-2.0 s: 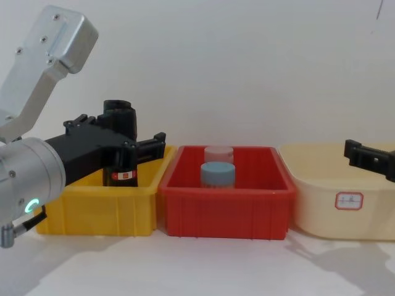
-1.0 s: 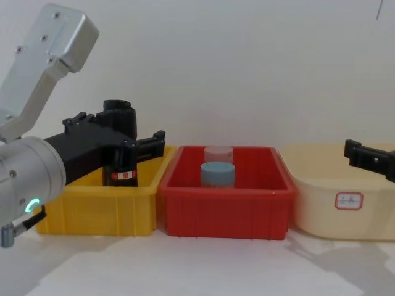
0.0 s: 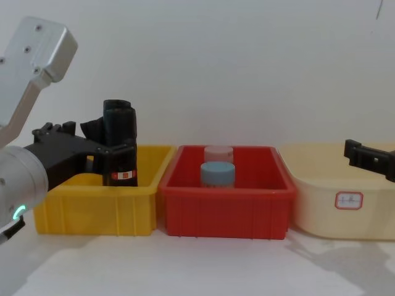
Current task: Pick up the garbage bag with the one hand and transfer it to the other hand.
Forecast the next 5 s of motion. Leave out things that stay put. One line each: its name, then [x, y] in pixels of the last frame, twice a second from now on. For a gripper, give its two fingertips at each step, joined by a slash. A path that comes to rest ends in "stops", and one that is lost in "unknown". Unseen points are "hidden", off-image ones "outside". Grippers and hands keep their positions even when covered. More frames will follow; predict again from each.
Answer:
black garbage bag roll with red label: [122, 164] [122, 164] [122, 164] [121, 163] [124, 156] [140, 137] [178, 102] [239, 64] [314, 57] [330, 68] [336, 74]
robot's left gripper: [78, 127]/[132, 145] [80, 132]/[133, 148] [93, 129]/[143, 143] [105, 129]/[141, 138] [112, 129]/[136, 135] [132, 105]/[154, 111] [175, 69]/[197, 75] [238, 29]/[261, 35] [312, 16]/[337, 20] [338, 30]/[364, 33] [335, 35]/[361, 38]

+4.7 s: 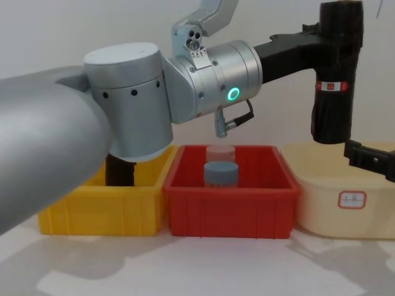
black garbage bag roll with red label: [336, 72] [335, 74] [335, 76] [335, 76] [334, 76] [332, 76] [345, 77] [376, 80] hidden hidden hidden
robot's left gripper: [337, 33]/[362, 36] [335, 36]/[360, 39] [335, 37]/[360, 40] [334, 37]/[359, 40] [334, 37]/[359, 40] [334, 37]/[359, 40] [329, 36]/[366, 41] [320, 36]/[375, 42] [320, 36]/[375, 42] [319, 36]/[374, 43] [285, 32]/[339, 38]
robot's right gripper: [347, 144]/outside [342, 131]/outside [323, 111]/[377, 96] [308, 105]/[360, 90] [296, 100]/[343, 88] [300, 97]/[327, 91] [304, 95]/[331, 89] [339, 100]/[367, 96] outside outside outside

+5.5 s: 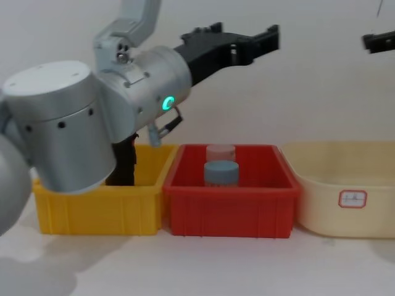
robot's left gripper: [226, 27]/[280, 32] [157, 19]/[213, 26] [119, 20]/[178, 28] [109, 20]/[168, 28] [105, 21]/[164, 28] stops
robot's right gripper: [366, 37]/outside [304, 67]/[345, 43] [258, 84]/[299, 65] [218, 103]/[260, 87] [199, 132]/[239, 116] [203, 148]/[242, 132] [201, 157]/[239, 142] [201, 165]/[238, 150] [202, 170]/[239, 155] [201, 173]/[238, 159] [207, 175]/[231, 165]

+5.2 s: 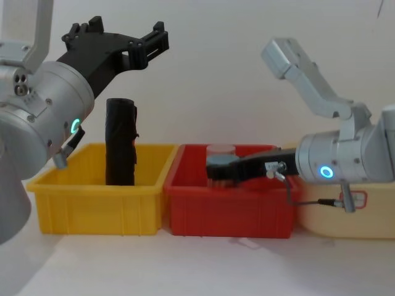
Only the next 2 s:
toothpick jar with blue lid: [223, 184] [234, 134] [289, 102] [337, 153] [367, 183]
robot's right gripper: [208, 169]/[232, 160] [217, 120]/[243, 113] [273, 84]/[298, 76] [314, 117]/[340, 107] [326, 127]/[367, 110]

